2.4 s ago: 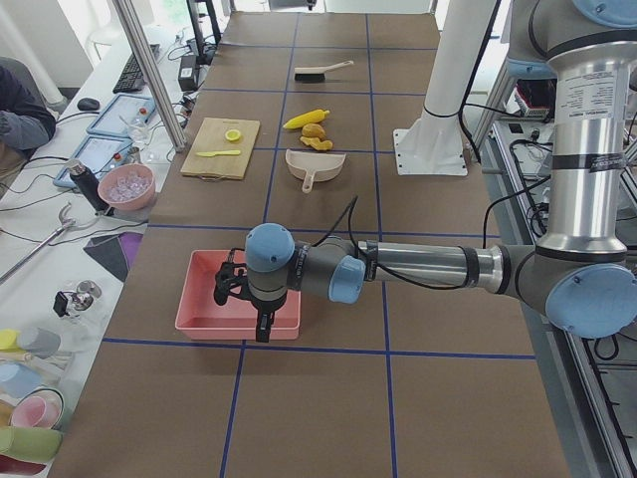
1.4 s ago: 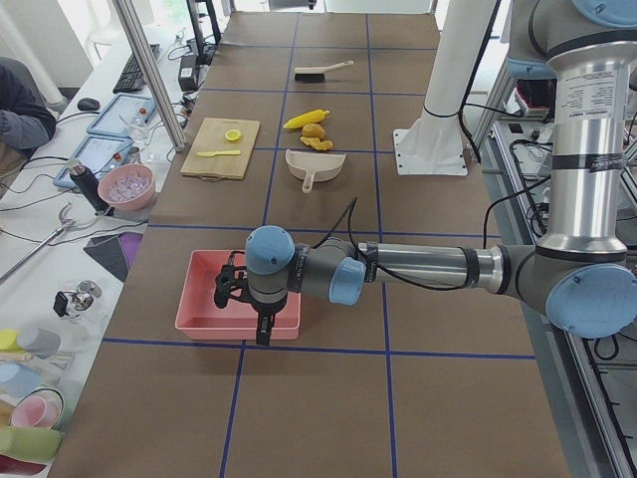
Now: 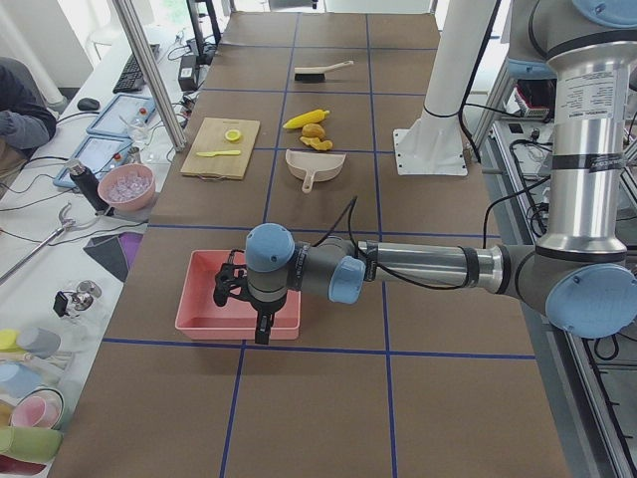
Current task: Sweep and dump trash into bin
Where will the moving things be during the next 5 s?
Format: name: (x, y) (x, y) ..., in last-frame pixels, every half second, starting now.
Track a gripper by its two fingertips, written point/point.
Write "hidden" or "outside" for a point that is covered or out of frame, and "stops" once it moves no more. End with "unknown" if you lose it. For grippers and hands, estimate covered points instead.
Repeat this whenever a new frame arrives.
hand brush with black bristles: (320, 72) (320, 72) (320, 72) (320, 72) (320, 72) (320, 72) (319, 72) (319, 72) (318, 72) (312, 71) (303, 69)
robot's left gripper: (264, 336)/(271, 301) (264, 336)/(271, 301) (262, 336)/(270, 301) (263, 335)/(270, 300) (270, 329)/(273, 294) (272, 332)/(278, 297) (272, 335)/(278, 300) (269, 330)/(278, 296) (257, 285)/(280, 262) (267, 232)/(294, 220) (280, 202)/(306, 194)
robot's right gripper: (318, 6)/outside (318, 6)/outside (319, 16)/(319, 9) (327, 36)/(327, 28) (338, 58)/(337, 48) (341, 66)/(339, 56) (343, 69)/(342, 59) (345, 71)/(343, 62) (345, 69)/(345, 66) (339, 67)/(339, 65) (327, 68)/(327, 65)

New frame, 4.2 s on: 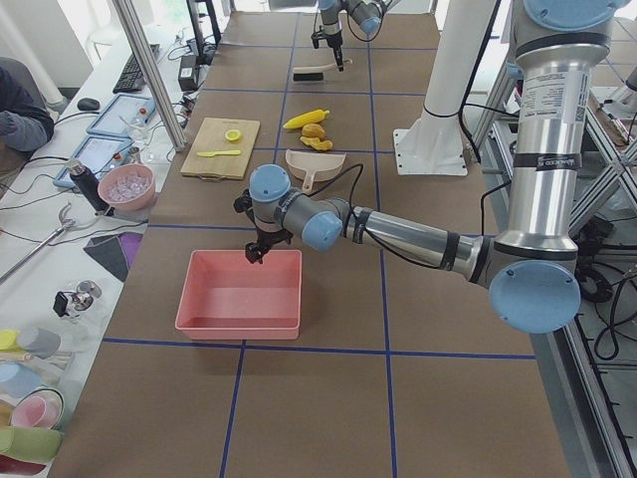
hand brush with black bristles: (317, 72) (308, 70) (299, 69) (302, 78) (308, 88) (313, 96) (317, 100) (320, 103) (319, 111) (318, 118) (318, 125)
yellow corn cob: (306, 118) (306, 118) (306, 118) (306, 118) (306, 118) (305, 118) (304, 118) (303, 118) (302, 124) (301, 131) (301, 137)
robot's left gripper: (260, 262)/(286, 244) (273, 218)/(300, 208) (280, 192)/(306, 186) (295, 179)/(320, 177) (298, 180)/(323, 180) (294, 182)/(319, 182) (295, 182)/(319, 182) (300, 184)/(323, 184) stops
robot's right gripper: (344, 69)/(344, 66) (333, 67)/(333, 65) (326, 68)/(326, 66) (326, 73)/(327, 70) (333, 84)/(334, 81) (344, 96)/(343, 93) (348, 99)/(348, 96) (350, 102)/(349, 98) (346, 108)/(345, 105) (346, 115)/(345, 112) (346, 127)/(345, 124)

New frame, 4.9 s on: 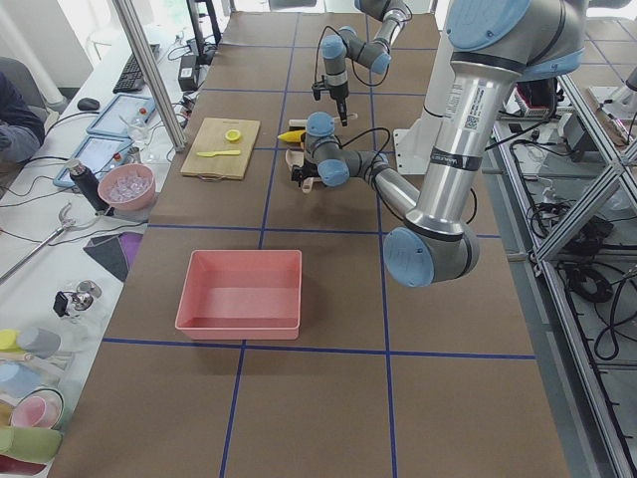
hand brush with black bristles: (317, 123) (320, 131) (323, 139) (325, 140) (324, 133) (319, 117) (313, 101) (304, 93) (305, 84) (311, 74) (317, 64)
beige dustpan: (315, 167) (315, 167) (315, 167) (315, 168) (314, 168) (313, 168) (312, 168) (305, 171) (295, 174) (283, 177) (271, 180)
yellow corn cob: (301, 135) (301, 143) (301, 151) (301, 154) (301, 155) (301, 155) (300, 155) (293, 157) (283, 158) (271, 160) (260, 161)
brown potato: hidden hidden hidden hidden hidden hidden hidden (300, 167) (292, 169) (281, 172) (270, 175)
robot's left gripper: (301, 185)/(324, 185) (301, 185)/(324, 185) (301, 185)/(324, 185) (301, 185)/(324, 185) (302, 185)/(324, 185) (302, 185)/(324, 185) (307, 185)/(320, 184) (309, 185)/(318, 184) (306, 180)/(315, 179) (298, 173)/(307, 172) (285, 186)/(295, 184)
robot's right gripper: (346, 125)/(345, 121) (348, 133)/(348, 130) (353, 143)/(352, 140) (355, 146)/(356, 144) (362, 139)/(363, 137) (362, 119)/(362, 116) (343, 102)/(343, 99) (334, 93)/(333, 89) (334, 80)/(334, 76) (342, 66)/(342, 63) (346, 59)/(346, 55)

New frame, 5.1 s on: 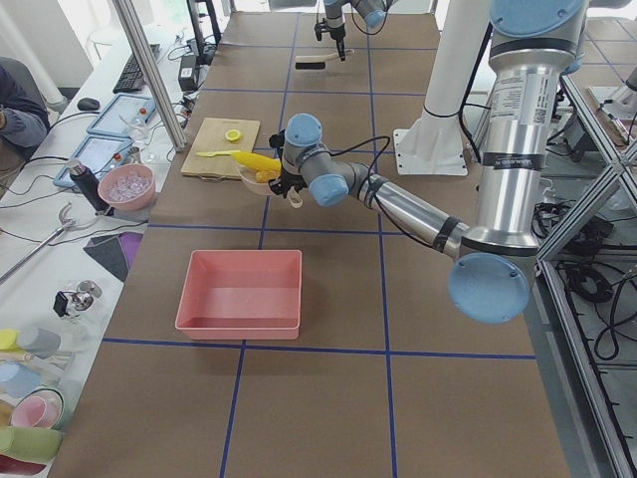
beige dustpan: (268, 181) (267, 225) (267, 263) (268, 292) (263, 306) (251, 302) (240, 298) (247, 247) (275, 192) (300, 177) (307, 175)
yellow corn cob: (257, 161) (249, 207) (246, 245) (250, 271) (253, 282) (255, 278) (257, 275) stops
brown potato: (267, 176) (266, 222) (265, 260) (264, 286) (256, 297) (239, 291) (222, 284) stops
orange-yellow ginger root: hidden hidden (285, 241) (284, 267) (280, 285) (272, 296) (264, 307) stops
robot's left gripper: (285, 196)/(295, 194) (290, 238)/(301, 233) (295, 277)/(305, 270) (304, 304)/(314, 296) (288, 317)/(299, 309) (274, 322)/(286, 314) (268, 310)/(280, 303) (254, 254)/(267, 251) (276, 205)/(288, 206) (298, 194)/(307, 197) (297, 180)/(306, 182)
robot's right gripper: (346, 58)/(345, 55) (344, 61)/(343, 57) (342, 64)/(342, 56) (338, 60)/(338, 49) (316, 39)/(319, 30) (307, 17)/(308, 8) (309, 10)/(310, 1) (310, 2)/outside stops

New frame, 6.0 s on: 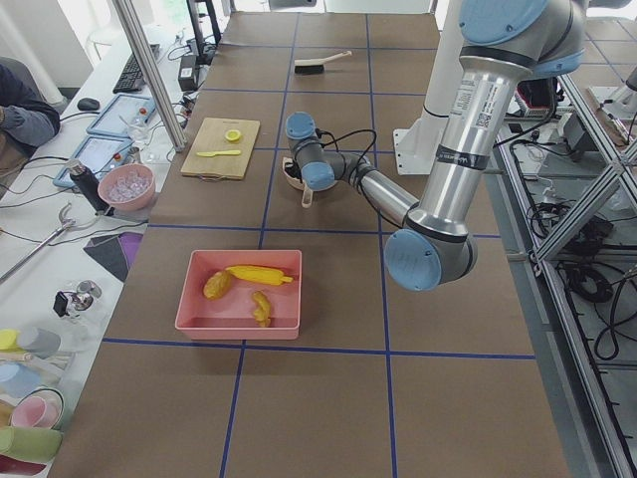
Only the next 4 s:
robot's left gripper: (303, 181)/(313, 182) (300, 177)/(316, 178) (275, 183)/(302, 186) (258, 258)/(286, 245) (297, 316)/(309, 285) (308, 340)/(311, 306) (312, 350)/(312, 314) (313, 356)/(312, 318) (316, 362)/(313, 324)

